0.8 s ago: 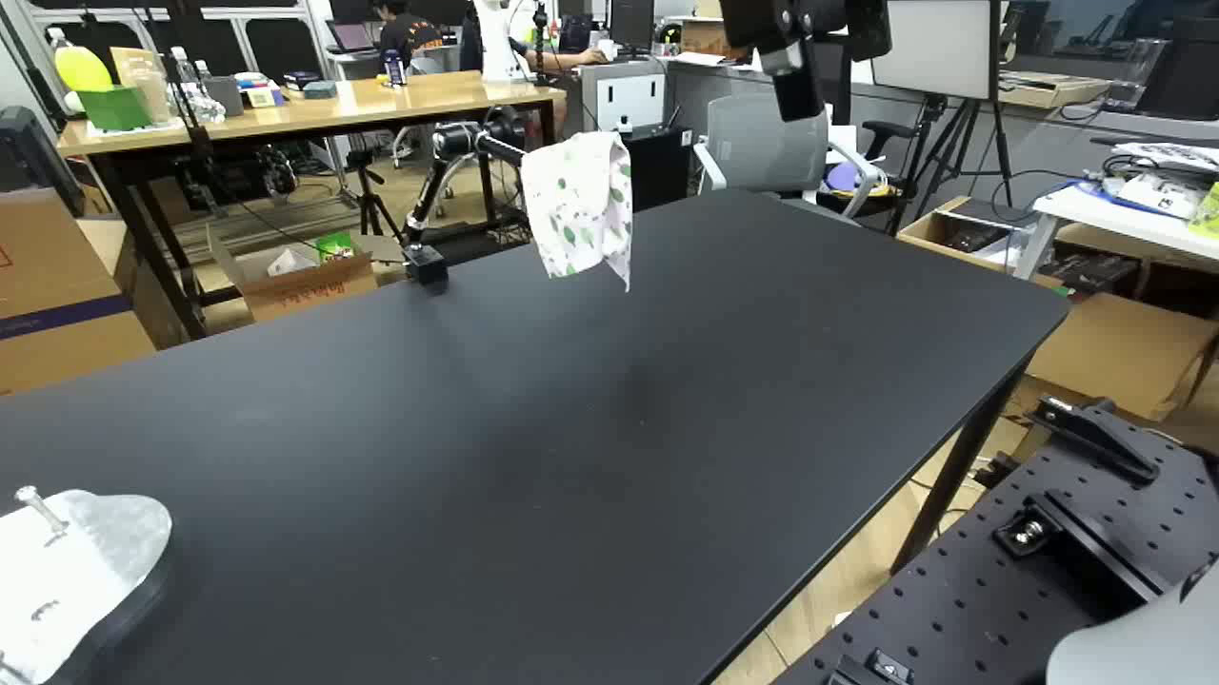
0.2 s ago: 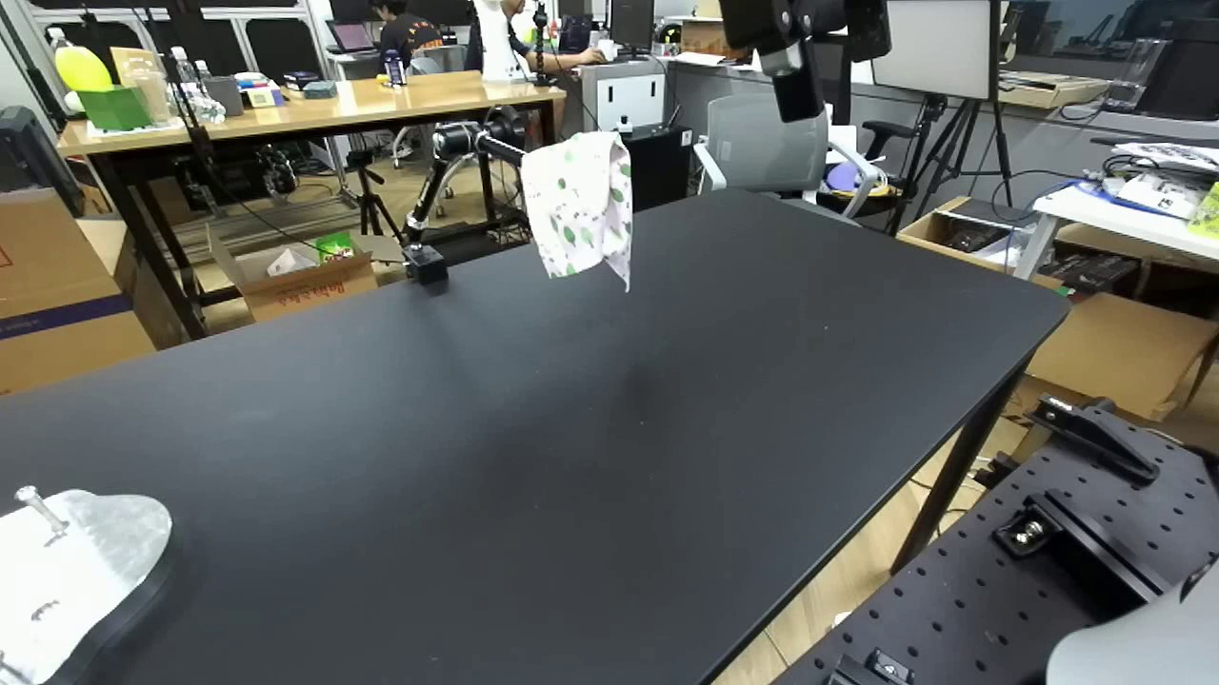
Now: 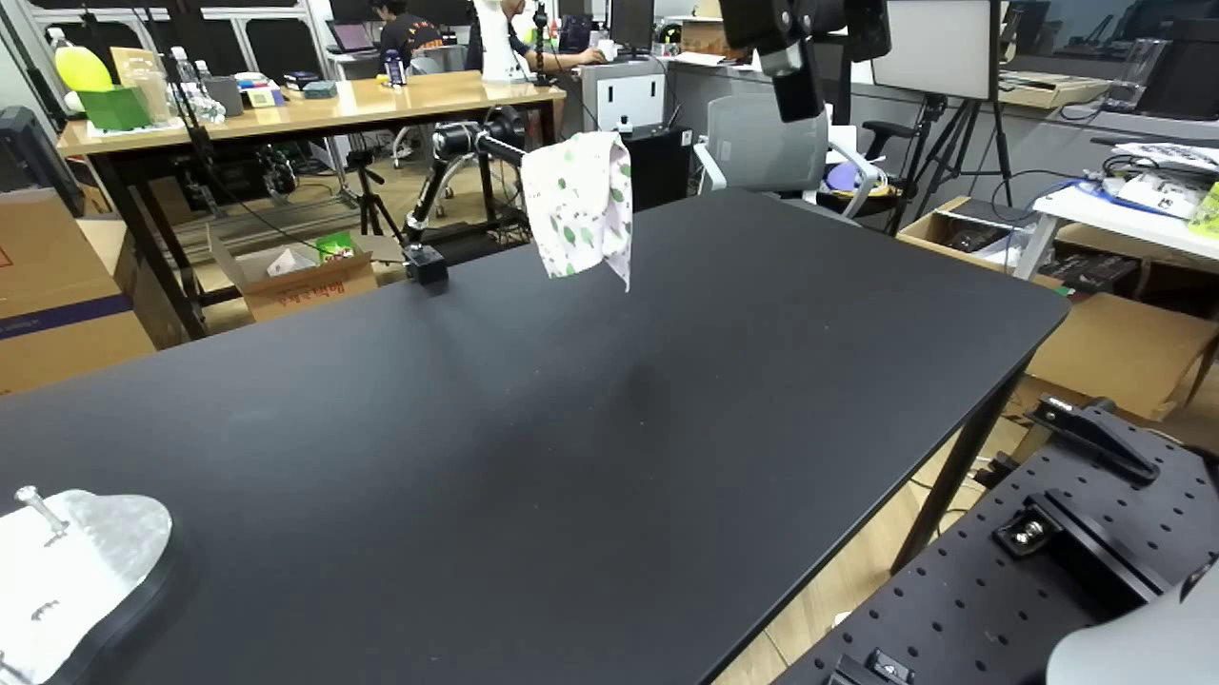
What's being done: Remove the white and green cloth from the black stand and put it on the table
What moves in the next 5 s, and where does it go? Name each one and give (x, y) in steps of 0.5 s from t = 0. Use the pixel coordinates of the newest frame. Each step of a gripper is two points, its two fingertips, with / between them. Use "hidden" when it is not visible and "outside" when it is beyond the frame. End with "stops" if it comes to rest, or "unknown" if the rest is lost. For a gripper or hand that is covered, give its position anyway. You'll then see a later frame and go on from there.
gripper: (863, 61)/(804, 116) (848, 45)/(782, 101) (788, 30)/(729, 87) (700, 35)/(647, 84) (632, 81)/(579, 115) (609, 113)/(566, 138) (598, 135)/(582, 145) (595, 137)/(585, 143) (593, 135)/(582, 141) (591, 133)/(579, 141) (637, 74)/(594, 102)

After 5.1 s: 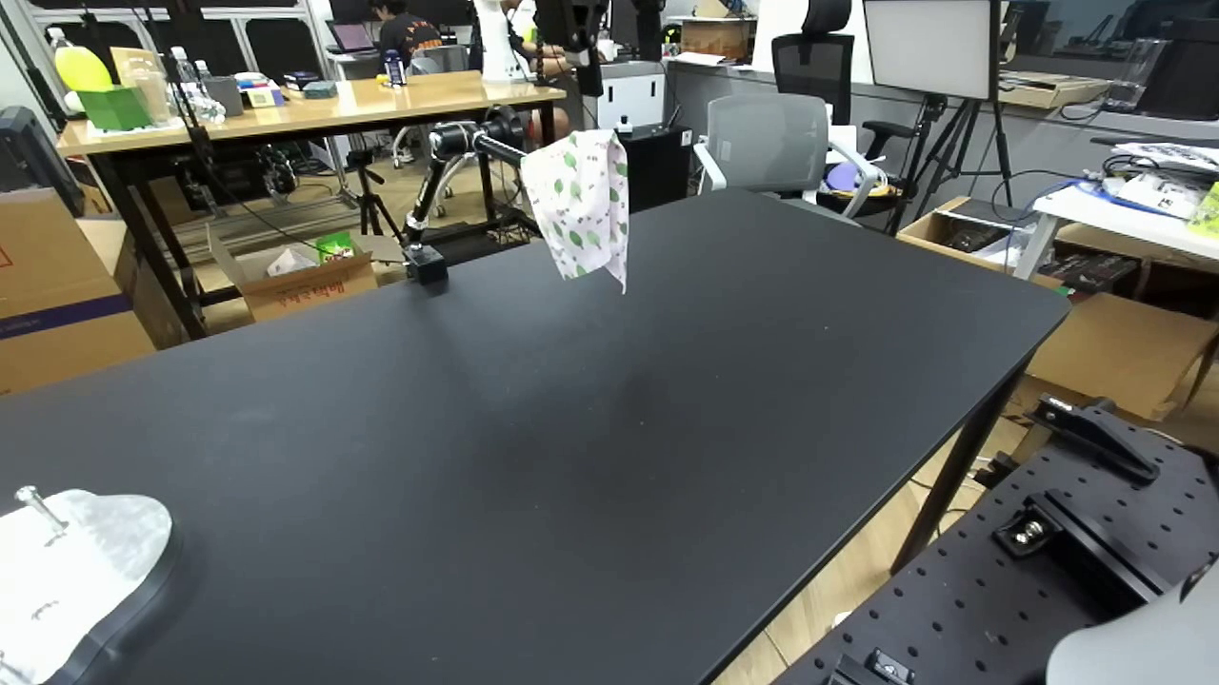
white and green cloth: (579, 202) (579, 202) (579, 202) (579, 202) (584, 202) (586, 186) (629, 186) (682, 227) (707, 265) (706, 346) (705, 363)
gripper: (646, 60)/(595, 93) (666, 66)/(610, 98) (649, 106)/(595, 132) (622, 132)/(594, 147) (606, 137)/(604, 139) (603, 118)/(601, 119) (649, 97)/(647, 98) (710, 148)/(707, 149) (733, 194)/(731, 195) (749, 217)/(724, 233) (766, 211)/(703, 240)

